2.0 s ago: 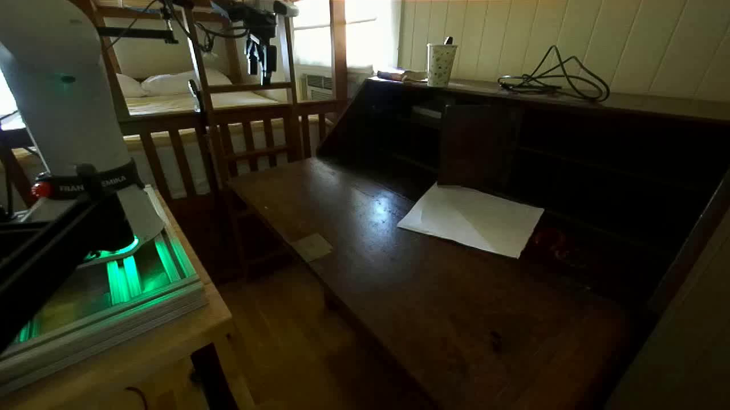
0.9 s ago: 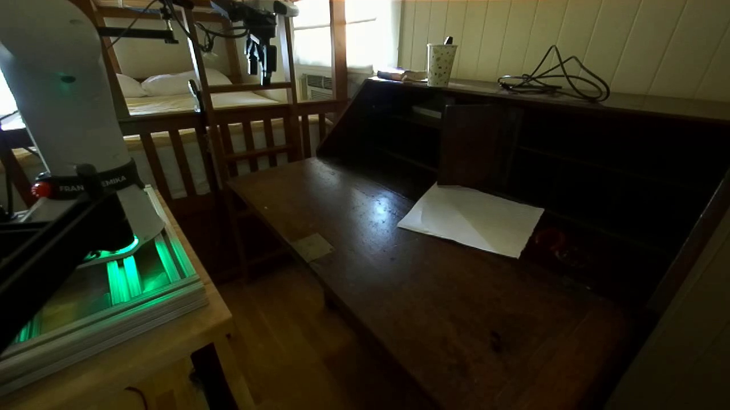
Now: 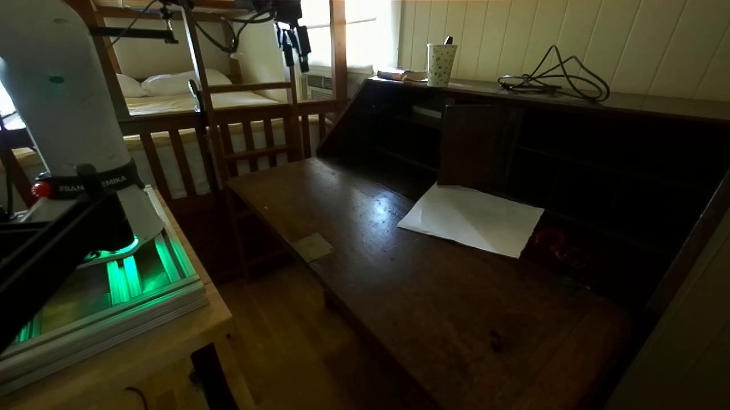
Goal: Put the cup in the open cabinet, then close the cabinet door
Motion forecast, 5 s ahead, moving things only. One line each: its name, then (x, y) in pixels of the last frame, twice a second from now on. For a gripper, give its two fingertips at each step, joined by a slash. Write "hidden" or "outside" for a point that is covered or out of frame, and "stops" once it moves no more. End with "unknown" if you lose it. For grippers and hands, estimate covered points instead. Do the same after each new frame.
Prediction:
gripper: (307, 71)/(294, 66) (360, 19)/(347, 27) (371, 9)/(358, 18) (382, 2)/(370, 11) outside/(401, 4) (424, 2)/(402, 12) (423, 6)/(396, 15) (432, 16)/(401, 24) (434, 18)/(401, 28) (454, 26)/(422, 41) (450, 26)/(420, 42)

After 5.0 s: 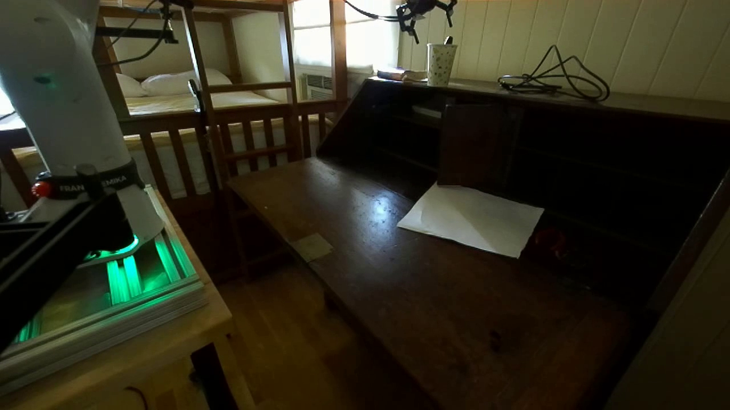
white patterned cup: (440, 65) (440, 65) (440, 65) (443, 63) (426, 66) (407, 70) (391, 88) (400, 103) (415, 107) (424, 116) (429, 110)
gripper: (450, 26)/(420, 42) (444, 41)/(415, 54) (438, 47)/(420, 55) (432, 45)/(430, 46) (430, 44)/(429, 44) (400, 47)/(399, 47) (381, 69)/(381, 69) (388, 85)/(387, 85) (403, 90)/(403, 91) (413, 103)/(412, 103) (414, 94)/(413, 94)

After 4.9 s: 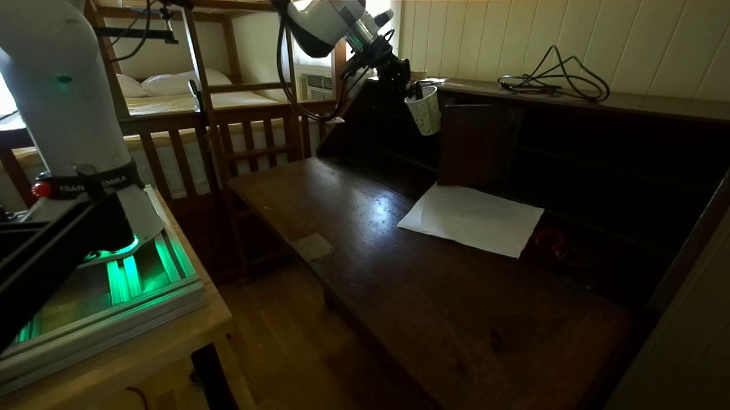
white patterned cup: (424, 110) (442, 110) (446, 118) (423, 128) (400, 157) (432, 142) (457, 139) (469, 139) (471, 140) (472, 145) (472, 150)
gripper: (412, 96)/(411, 96) (429, 95)/(429, 95) (433, 102)/(433, 102) (410, 110)/(409, 111) (386, 143)/(386, 143) (416, 127)/(415, 127) (443, 124)/(442, 124) (458, 122)/(458, 122) (458, 124)/(457, 124) (457, 127)/(457, 127) (460, 135)/(459, 136)

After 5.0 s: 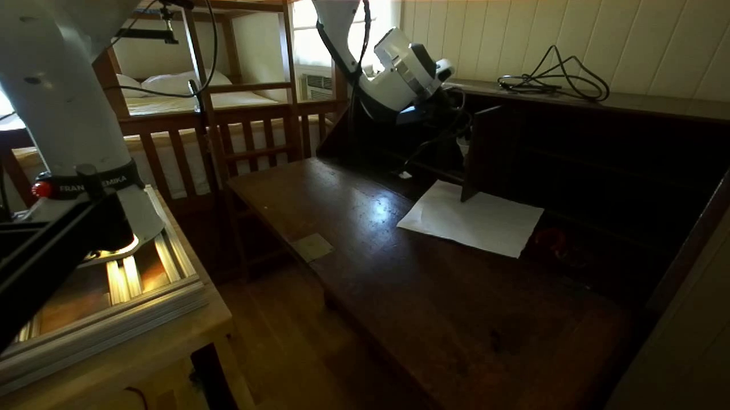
gripper: (460, 135)/(459, 136) (458, 135)/(458, 135) (466, 135)/(462, 135) (482, 122)/(463, 128) (482, 115)/(457, 124) (452, 126)/(432, 132) (420, 141)/(402, 143) (412, 145)/(395, 146) (449, 106)/(427, 113) (446, 95)/(427, 96) (438, 82)/(419, 79)

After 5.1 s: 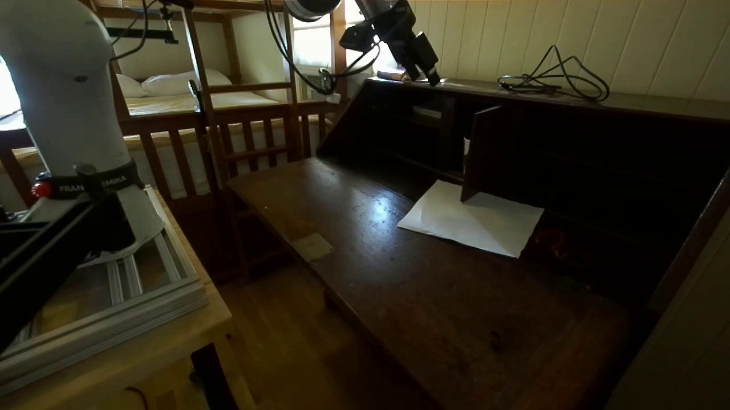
gripper: (436, 83)/(418, 78) (443, 89)/(424, 80) (431, 102)/(407, 92) (468, 95)/(434, 94) (506, 91)/(467, 97) (505, 99)/(472, 101) (491, 102)/(465, 98) (487, 112)/(463, 103) (485, 116)/(461, 104) (466, 108)/(443, 94) (460, 103)/(438, 88)

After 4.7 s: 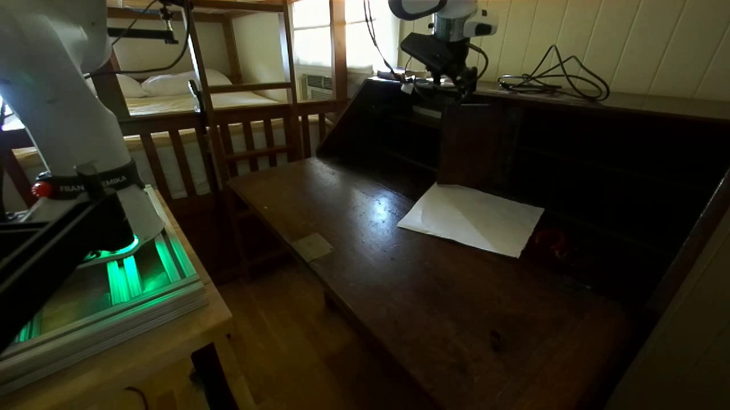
gripper: (460, 104)/(438, 90) (464, 106)/(442, 90) (471, 110)/(447, 96) (457, 96)/(431, 83) (450, 86)/(426, 75) (423, 89)/(401, 82) (433, 67)/(407, 66) (451, 81)/(425, 80) (456, 134)/(430, 131) (469, 151)/(443, 149) (480, 146)/(454, 144)

